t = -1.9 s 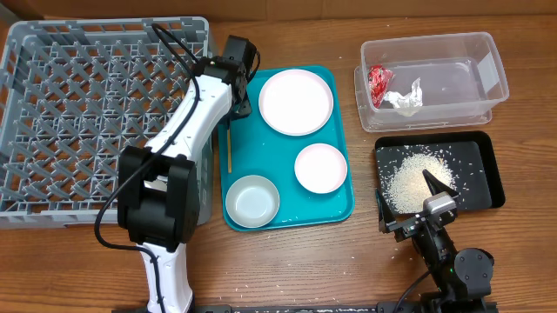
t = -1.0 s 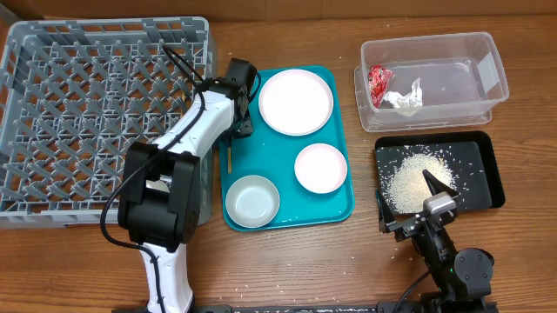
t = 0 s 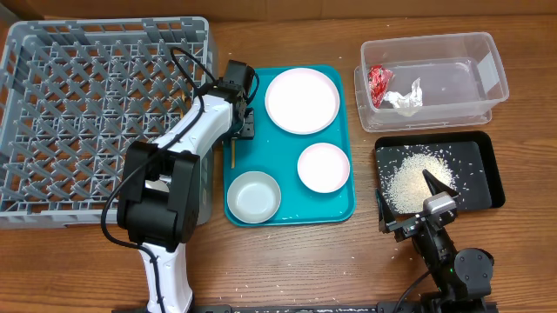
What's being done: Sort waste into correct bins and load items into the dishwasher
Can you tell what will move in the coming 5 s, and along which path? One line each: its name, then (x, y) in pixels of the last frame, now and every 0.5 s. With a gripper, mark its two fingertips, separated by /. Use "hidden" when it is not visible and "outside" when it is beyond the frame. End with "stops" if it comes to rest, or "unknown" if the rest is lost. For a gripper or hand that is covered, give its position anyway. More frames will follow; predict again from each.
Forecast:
wooden chopstick: (233, 130) (239, 129) (239, 129) (243, 130) (223, 124) (181, 121) (174, 142) (179, 144) hidden (179, 144) (179, 144)
robot's left gripper: (225, 131)/(244, 131) (229, 133)/(251, 134) (236, 123)/(253, 121) (244, 136)/(248, 135) (231, 109)/(231, 109) (165, 128)/(165, 128) (163, 119)/(190, 118) (231, 107)/(277, 124) (252, 132)/(284, 132) (290, 133)/(315, 138) (287, 152)/(311, 155)

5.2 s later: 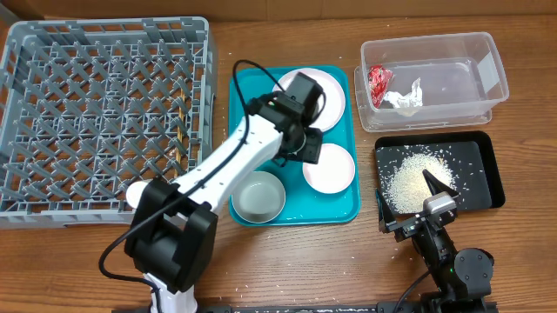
small pink bowl: (329, 168) hidden hidden (131, 102) (142, 105) (161, 110) (173, 118) (174, 123) stops
pale grey bowl: (259, 197) (259, 197) (259, 197) (259, 197) (259, 197) (259, 197) (259, 197) (259, 197) (261, 195) hidden (99, 107)
robot's left gripper: (294, 151)/(316, 155) (297, 169)/(297, 169) (148, 103)/(148, 103) (102, 104)/(102, 104) (139, 98)/(139, 98) (151, 108)/(161, 111) (174, 114)/(202, 116) (233, 175)/(255, 176) (234, 203)/(234, 203) (182, 145)/(182, 145) (91, 118)/(91, 118)

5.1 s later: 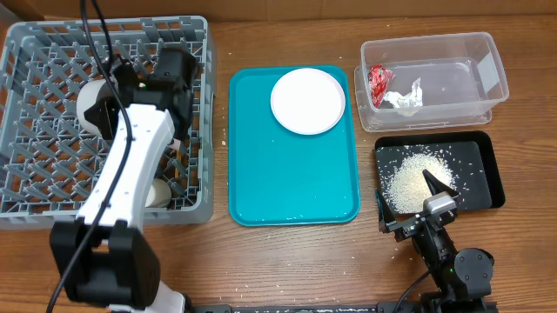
pink plate: (308, 101) (308, 101) (308, 101) (308, 101) (308, 101) (308, 101) (308, 101) (308, 101) (288, 126) (199, 89) (93, 97)
small pink bowl: (173, 123) (173, 123) (173, 123) (176, 125) (180, 127) (184, 129) stops
pale grey bowl: (99, 107) (121, 113) (122, 117) (130, 123) (141, 134) (153, 149) stops
robot's left gripper: (90, 118)/(90, 118) (112, 124)/(114, 124) (110, 124)/(111, 124) (117, 127)/(117, 127) (120, 126)/(147, 123) (145, 120)/(154, 117) (242, 89)/(266, 89) (269, 125)/(287, 122) (260, 141)/(260, 141) (129, 88)/(129, 88) (62, 100)/(62, 100)

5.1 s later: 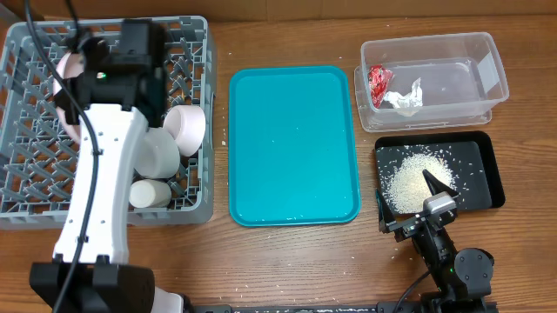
pink plate: (78, 98) (76, 105) (86, 112) (96, 119) (103, 123) stops
robot's left gripper: (55, 107)/(55, 106) (61, 113)/(61, 113) (45, 117)/(96, 118) (112, 99)/(179, 105) (162, 141)/(219, 158) (124, 116)/(190, 128) (144, 175)/(200, 183) (161, 181)/(209, 185) stops

